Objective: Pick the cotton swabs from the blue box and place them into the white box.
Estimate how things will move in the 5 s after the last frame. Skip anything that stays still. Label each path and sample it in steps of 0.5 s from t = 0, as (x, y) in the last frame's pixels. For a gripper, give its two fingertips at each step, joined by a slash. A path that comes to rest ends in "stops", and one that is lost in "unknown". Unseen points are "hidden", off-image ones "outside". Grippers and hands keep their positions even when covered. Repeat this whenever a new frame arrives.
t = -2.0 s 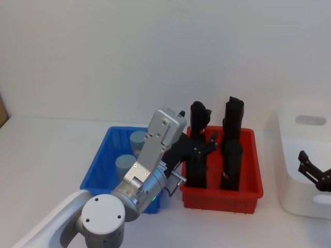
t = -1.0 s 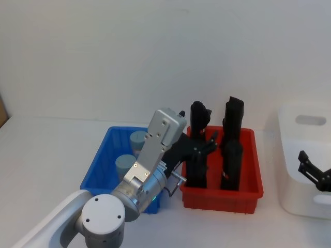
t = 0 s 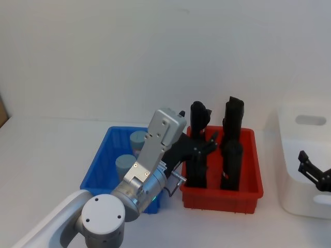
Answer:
black garbage bag roll: (232, 165) (232, 165) (232, 165) (232, 165) (232, 165) (232, 165) (232, 165) (232, 165) (232, 164) (232, 161) (243, 143)
robot's right gripper: (302, 155)/outside (302, 155)/outside (299, 155)/outside (282, 164)/(316, 151) (258, 176)/(286, 159) (240, 176)/(266, 159) (231, 170)/(257, 155) (222, 164)/(248, 150) (221, 160)/(240, 150) (224, 158)/(235, 152) (230, 134)/(240, 128)

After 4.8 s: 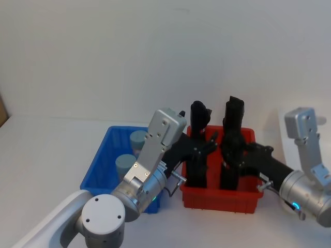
black garbage bag roll: (232, 160) (260, 117) (289, 75) (301, 107) (314, 139) (319, 152) (320, 154) stops
robot's left gripper: (183, 116)/(214, 135) (183, 116)/(214, 135) (183, 116)/(214, 135) (183, 116)/(214, 135) (183, 116)/(214, 135) (183, 116)/(214, 135) (164, 117)/(196, 134) (129, 138)/(160, 149) (113, 153)/(143, 161) (109, 158)/(138, 165) (110, 158)/(138, 166)
robot's right gripper: (226, 148)/(236, 142) (241, 108)/(252, 102) (287, 59)/(301, 54) (329, 56)/outside outside (325, 86)/outside (324, 89)/outside stops

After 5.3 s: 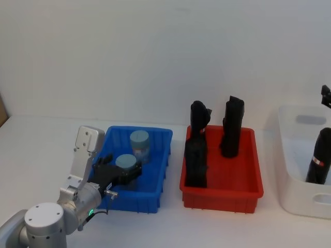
cotton swab jar with blue lid: (127, 172) (126, 171) (136, 158) (146, 146) (158, 130) (178, 101) (196, 89) (214, 76) (230, 68) (237, 75) (241, 83)
robot's left gripper: (111, 159)/(138, 166) (113, 160)/(136, 166) (115, 160)/(134, 165) (128, 145)/(146, 152) (149, 118)/(168, 127) (171, 87)/(191, 100) (190, 58)/(213, 75) (212, 45)/(236, 63) (221, 52)/(244, 69) (229, 60)/(252, 77) (232, 67)/(254, 83)
robot's right gripper: (324, 89)/outside (324, 89)/outside (324, 89)/outside (324, 89)/outside (315, 86)/outside (287, 81)/(321, 64) (257, 84)/(287, 59) (248, 99)/(273, 69) (245, 106)/(270, 75) (241, 110)/(265, 78) (236, 109)/(260, 77)

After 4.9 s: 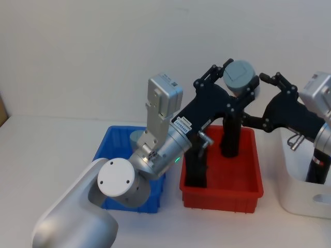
cotton swab jar with blue lid: (242, 82) (241, 88) (240, 90) (239, 91) (239, 90) (242, 88) (261, 77) (297, 62) (324, 62) (319, 68) (320, 68)
robot's left gripper: (232, 66)/(254, 81) (231, 73)/(253, 87) (231, 75)/(253, 89) (231, 76)/(253, 90) (228, 75)/(256, 93) (225, 74)/(258, 95) stops
robot's right gripper: (237, 109)/(261, 78) (230, 108)/(253, 76) (229, 104)/(245, 80) (229, 102)/(243, 81) (228, 102)/(242, 81) (229, 102)/(243, 81) (248, 87)/(265, 68) (285, 70)/(306, 54) (313, 72)/outside (300, 78)/(322, 67) (307, 78)/(329, 68)

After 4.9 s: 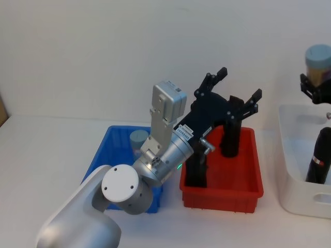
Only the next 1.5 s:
cotton swab jar with blue lid: (320, 67) (321, 72) (310, 103) (293, 146)
robot's right gripper: (304, 77)/(326, 67) (309, 82)/(330, 73) (304, 86)/outside (301, 89)/outside

